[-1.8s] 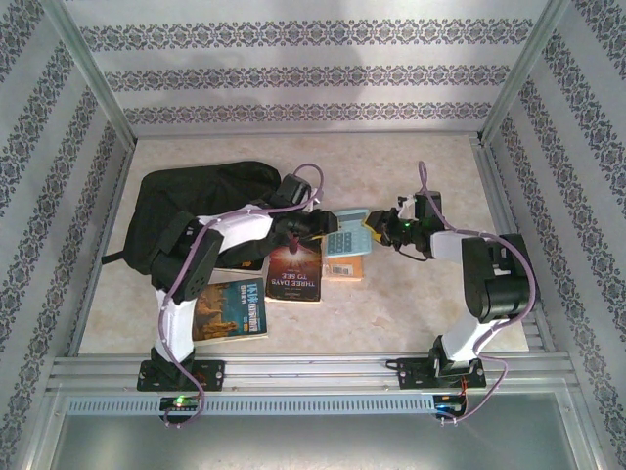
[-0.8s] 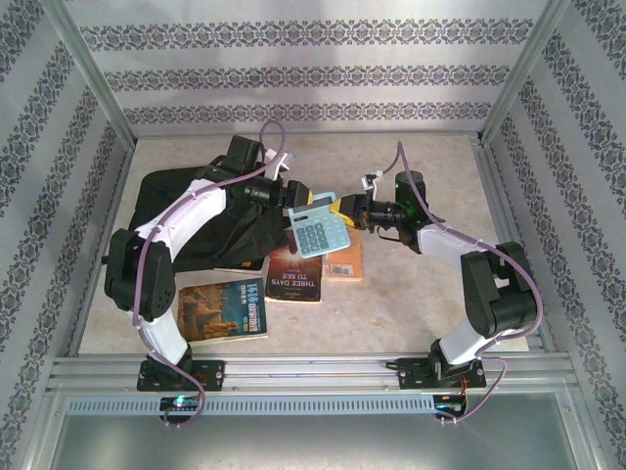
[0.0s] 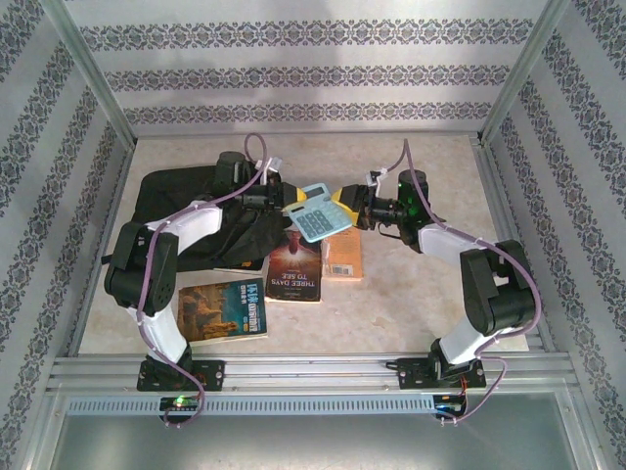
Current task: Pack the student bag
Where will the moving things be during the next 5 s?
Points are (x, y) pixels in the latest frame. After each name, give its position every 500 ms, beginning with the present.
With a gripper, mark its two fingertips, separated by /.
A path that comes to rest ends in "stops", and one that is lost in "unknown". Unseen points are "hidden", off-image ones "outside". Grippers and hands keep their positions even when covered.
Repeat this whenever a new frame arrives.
black backpack: (204, 217) (204, 217) (204, 217) (204, 217) (204, 217) (204, 217) (204, 217) (204, 217) (206, 217) (220, 216) (224, 224)
light blue calculator: (317, 212) (308, 199) (311, 198) (313, 196) (324, 199) (340, 203) (342, 203) (343, 204) (341, 205) (311, 191) (283, 220)
robot's left gripper: (304, 199)/(305, 198) (290, 188)/(292, 187) (289, 189)/(291, 188) (289, 194)/(296, 189) (254, 167)/(274, 164) (251, 196)/(272, 198) (258, 195)/(272, 197) (254, 197)/(271, 200) (259, 195)/(260, 196) (235, 167)/(237, 167) (232, 182)/(233, 182)
robot's right gripper: (333, 198)/(338, 210) (325, 200)/(331, 218) (308, 200)/(310, 208) (311, 196)/(312, 201) (331, 199)/(332, 203) (342, 203)/(343, 207) (345, 203)/(346, 206) (345, 205)/(345, 208) (345, 206)/(345, 209) (315, 184)/(317, 187) (291, 221)/(294, 224)

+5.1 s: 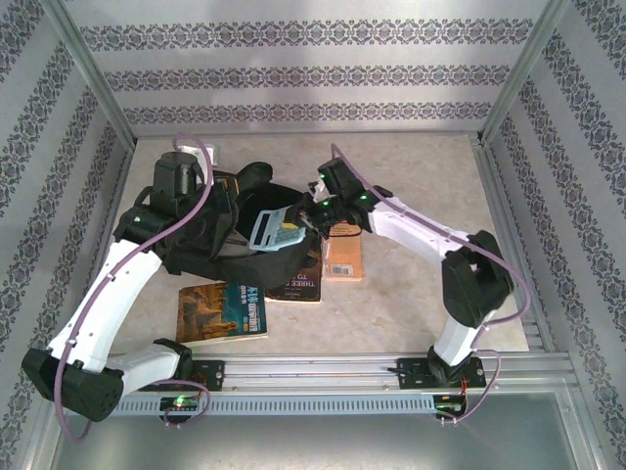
light blue calculator: (278, 228) (247, 224) hidden (241, 208) hidden hidden hidden hidden hidden hidden hidden
robot's left gripper: (233, 183)/(234, 183) (244, 178)/(245, 177) (239, 177)/(239, 177) (236, 180)/(237, 180) (284, 212)/(299, 213) (313, 245)/(328, 247) (320, 254)/(329, 254) (323, 253)/(326, 253) (324, 252)/(325, 252) (325, 257)/(326, 257) (326, 258)/(326, 258)
robot's right gripper: (284, 226)/(287, 229) (236, 207)/(241, 213) (217, 200)/(231, 216) (273, 192)/(295, 199) (342, 225)/(361, 235) (348, 233)/(364, 242) (346, 239)/(358, 247) (345, 236)/(357, 245) (330, 236)/(339, 244) (329, 243)/(340, 252) (332, 243)/(347, 256)

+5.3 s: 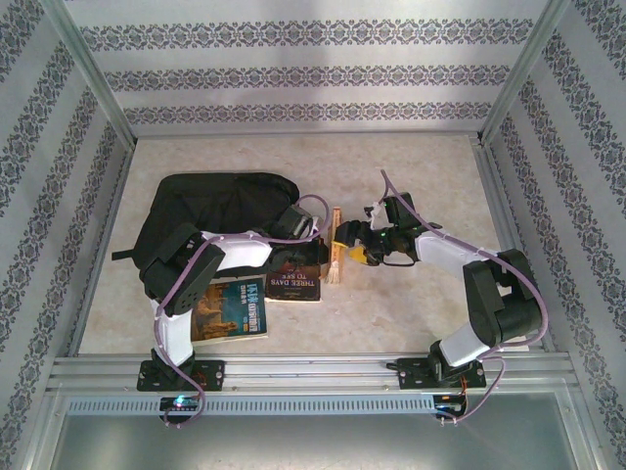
orange paperback book: (334, 246) (340, 247) (344, 247) (346, 247) (343, 233) (322, 215) (298, 202) (296, 204) (288, 192) (279, 184) (290, 185)
robot's left gripper: (326, 258)/(327, 258) (326, 258)/(334, 257) (327, 257)/(338, 256) (326, 257)/(339, 256) (315, 252)/(330, 250) (273, 197)/(291, 194) (286, 196)/(287, 193) (284, 189)/(283, 189) (273, 180)/(272, 179) (266, 181)/(266, 179) (264, 183)/(265, 180)
robot's right gripper: (333, 241)/(349, 254) (334, 239)/(349, 252) (341, 245)/(349, 251) (344, 245)/(358, 254) (354, 246)/(358, 248) (325, 211)/(327, 211) (311, 215)/(312, 214) (313, 213)/(314, 213) (308, 208)/(316, 214) (304, 190)/(305, 195) (293, 198)/(293, 202)

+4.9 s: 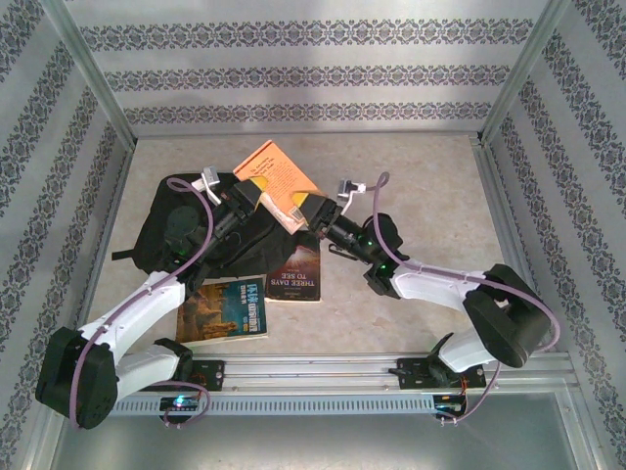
black backpack: (216, 224) (216, 224) (216, 224) (217, 224) (223, 229) (236, 240) (242, 244) (235, 240) (229, 237) (230, 235) (228, 227)
light blue calculator: hidden hidden hidden hidden hidden (266, 228) (266, 228) (263, 224) (259, 219) hidden (254, 217)
orange paperback book: (281, 186) (327, 181) (358, 205) (355, 221) (332, 219) (305, 219) (293, 223) (294, 232) (279, 236) (254, 232) hidden
robot's left gripper: (264, 182)/(264, 180) (263, 186)/(276, 180) (270, 217)/(294, 223) (278, 213)/(278, 213) (256, 192)/(257, 192) (246, 213)/(267, 216) (246, 199)/(268, 203) (246, 192)/(248, 192) (241, 183)/(242, 183) (246, 178)/(247, 178) (246, 165)/(248, 164)
robot's right gripper: (294, 196)/(294, 201) (334, 193)/(336, 196) (373, 214)/(377, 217) (365, 227)/(369, 230) (331, 210)/(335, 212) (307, 220)/(311, 223) (304, 223)/(307, 226) (309, 231)/(313, 235) (294, 236)/(298, 239) (244, 230)/(247, 233) (206, 217)/(220, 229)

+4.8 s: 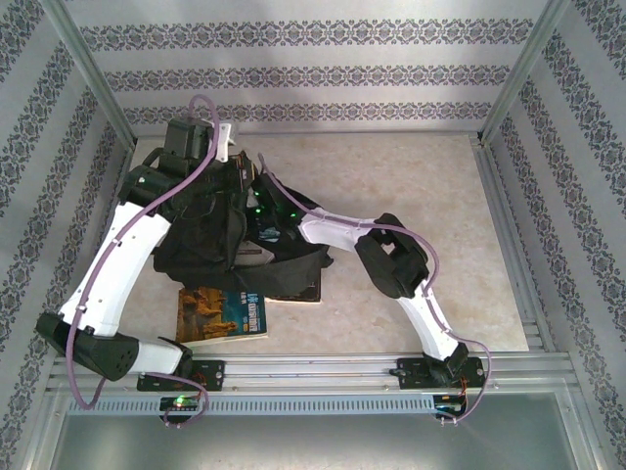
black backpack: (229, 231) (227, 221) (218, 216) (206, 214) (196, 213) stops
light blue calculator: (258, 221) (248, 211) hidden hidden hidden hidden hidden hidden hidden hidden hidden
dark red book Three Days to See: (294, 265) (294, 265) (294, 265) (294, 265) (294, 265) (294, 265) (296, 265) (296, 265) (294, 259) (297, 258) (304, 240)
robot's left gripper: (249, 170)/(250, 170) (211, 158)/(213, 157) (184, 138)/(185, 137) (191, 139)/(200, 134) (240, 204)/(252, 200) (261, 272)/(270, 269) (271, 274)/(276, 273) (271, 274)/(274, 273) (272, 273)/(275, 273) (275, 273)/(277, 272) (265, 262)/(282, 260)
robot's right gripper: (213, 222)/(221, 230) (226, 216)/(248, 225) (258, 185)/(281, 188) (292, 224)/(315, 229) (311, 253)/(327, 257) (312, 258)/(324, 264) (310, 258)/(322, 263) (311, 257)/(319, 263) (310, 258)/(315, 261) (298, 262)/(305, 266) (313, 251)/(315, 252)

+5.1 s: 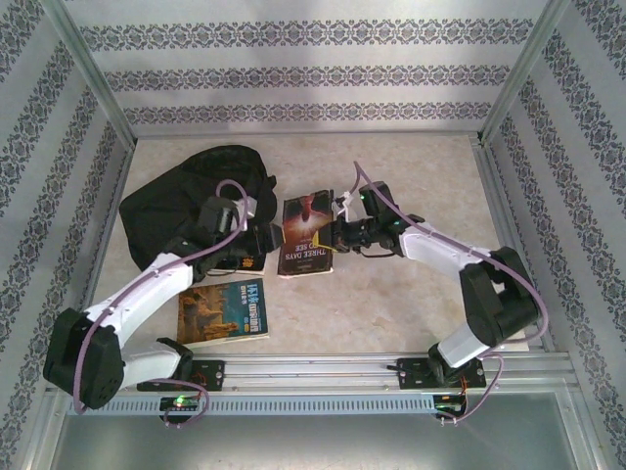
dark red book Three Days to See: (306, 234) (308, 205) (307, 206) (305, 199) (291, 167) (288, 167) (298, 169) (336, 183) (355, 215) (350, 226) (348, 230)
robot's left gripper: (263, 242)/(283, 238) (280, 209)/(292, 206) (295, 200)/(294, 199) (294, 194)/(293, 194) (279, 162)/(279, 161) (275, 168)/(275, 166) (274, 168)/(274, 166) (246, 170)/(264, 163) (221, 183)/(248, 178) (232, 178)/(259, 173) (240, 175)/(240, 175)
robot's right gripper: (314, 243)/(315, 243) (315, 218)/(316, 219) (319, 222)/(320, 222) (325, 213)/(332, 214) (313, 203)/(319, 203) (309, 183)/(312, 187) (302, 181)/(302, 182) (349, 197)/(350, 199) (363, 221)/(365, 223) (359, 232)/(361, 233) (356, 234)/(359, 235)

